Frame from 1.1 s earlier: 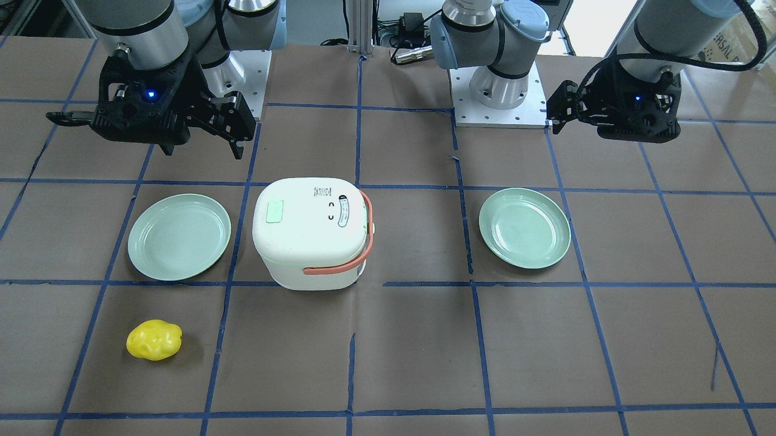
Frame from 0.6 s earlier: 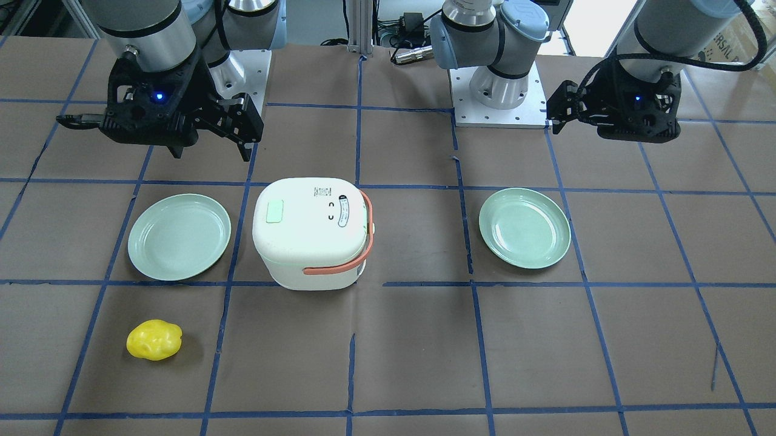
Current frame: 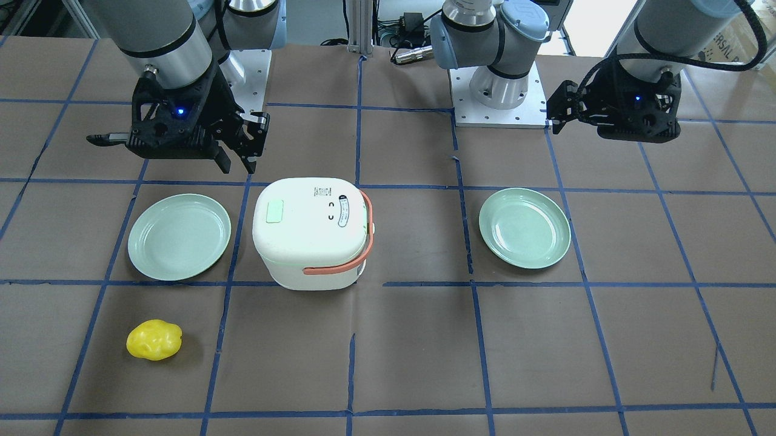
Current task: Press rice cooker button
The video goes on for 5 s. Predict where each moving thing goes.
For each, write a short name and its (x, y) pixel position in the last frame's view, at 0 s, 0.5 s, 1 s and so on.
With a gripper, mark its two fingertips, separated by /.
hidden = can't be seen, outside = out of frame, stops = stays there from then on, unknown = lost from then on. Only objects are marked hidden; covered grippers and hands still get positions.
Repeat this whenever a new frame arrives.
white rice cooker lid: (312, 216) (312, 216) (312, 216) (312, 216) (312, 216) (312, 216) (312, 216) (325, 204) (338, 193) (347, 189) (355, 188)
robot's right gripper: (258, 166)/(220, 167) (254, 178)/(254, 178) (267, 190)/(267, 190) (272, 206)/(272, 206) (274, 211)/(274, 211) (274, 213)/(274, 213) (275, 214)/(275, 214) (274, 215)/(273, 216) (274, 213)/(228, 215) (254, 203)/(189, 206) (247, 195)/(182, 198)

